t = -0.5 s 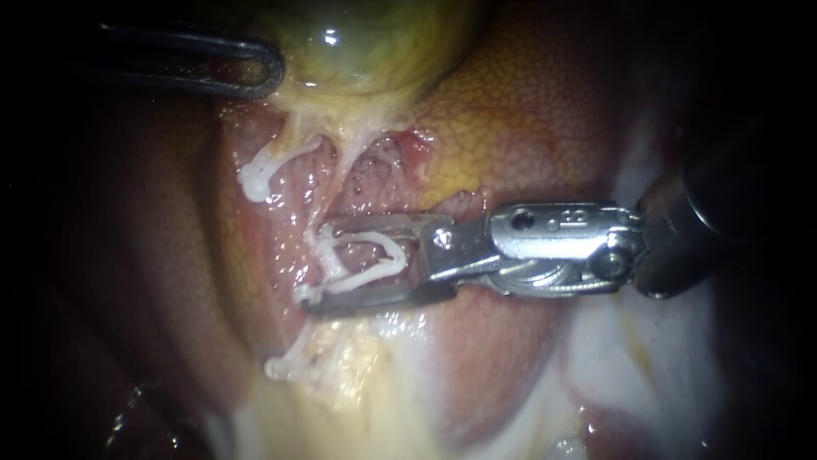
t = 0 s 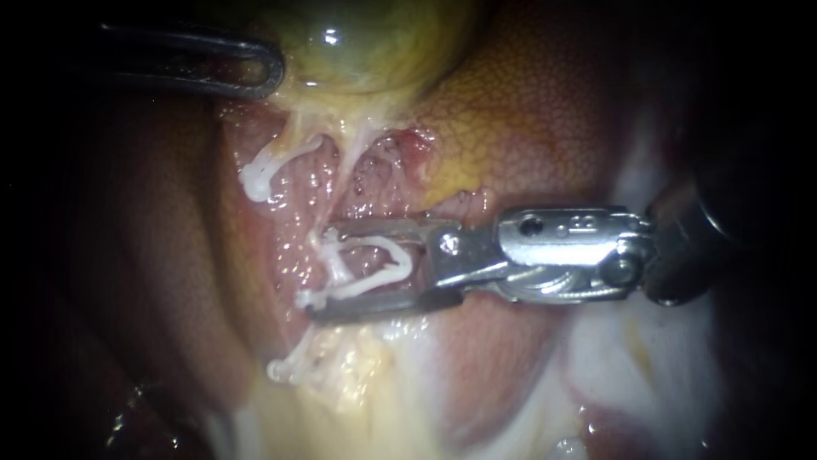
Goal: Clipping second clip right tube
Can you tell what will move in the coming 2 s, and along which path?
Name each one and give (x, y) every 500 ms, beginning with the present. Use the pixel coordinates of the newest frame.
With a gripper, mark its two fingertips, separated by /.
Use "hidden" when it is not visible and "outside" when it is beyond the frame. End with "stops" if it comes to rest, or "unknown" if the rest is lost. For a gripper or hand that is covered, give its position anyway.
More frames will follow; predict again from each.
white surgical clip: (365, 268) (451, 263) (460, 249) (412, 257) (381, 273)
closed white surgical clip: (338, 296) (361, 300) stops
thin pink tissue tube: (332, 226) (370, 227) stops
right gripper: (325, 231)/(309, 314) (407, 225)/(393, 316) (412, 215)/(403, 295) (366, 224)/(360, 301) (327, 245)/(335, 326)

